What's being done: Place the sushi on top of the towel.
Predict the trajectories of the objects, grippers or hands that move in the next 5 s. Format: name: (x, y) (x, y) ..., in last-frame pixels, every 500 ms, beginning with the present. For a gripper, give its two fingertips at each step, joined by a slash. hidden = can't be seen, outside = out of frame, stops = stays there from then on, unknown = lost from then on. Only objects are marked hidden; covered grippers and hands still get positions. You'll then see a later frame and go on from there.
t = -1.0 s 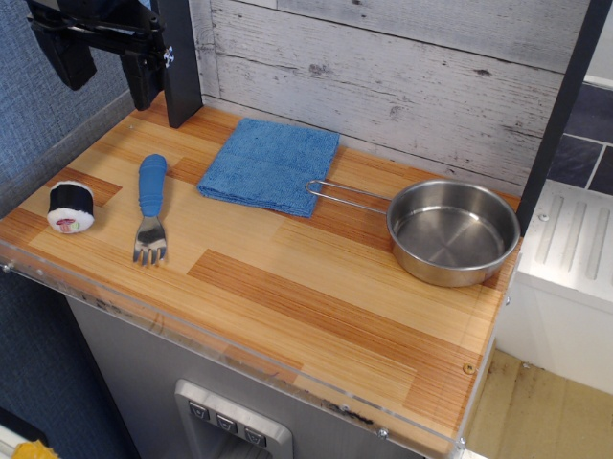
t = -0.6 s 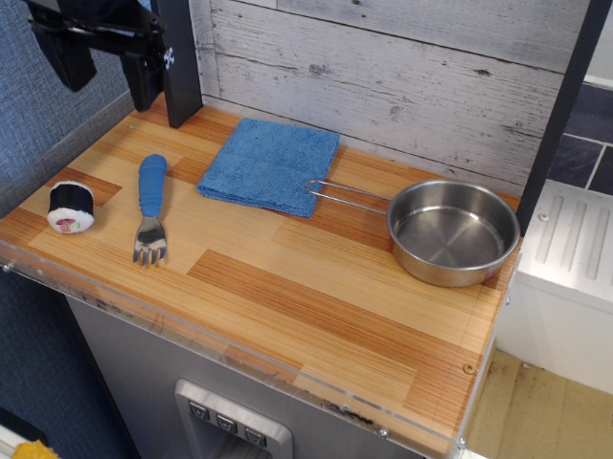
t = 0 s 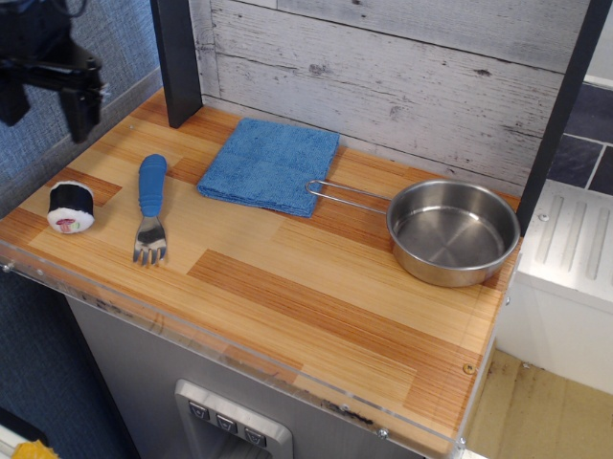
plush sushi roll: (71, 208) (71, 208) (71, 208) (62, 204) (60, 203) (66, 144) (139, 115) (212, 121) (255, 139) (262, 149) (264, 146)
black robot gripper: (14, 121)/(80, 140) (20, 176)/(83, 191) (23, 212)/(84, 230) (34, 219)/(76, 230) (39, 220)/(73, 229) (45, 163)/(81, 170) (120, 135)/(157, 142) (194, 140)/(227, 148) (239, 157)/(269, 164) (242, 170)/(276, 178) (228, 172)/(284, 186)

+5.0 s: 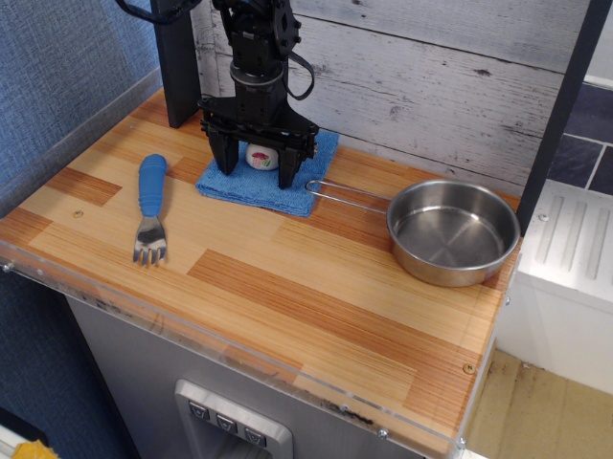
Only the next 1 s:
black robot gripper: (228, 172)/(284, 186) (220, 136)/(282, 150) (199, 99)/(265, 109)

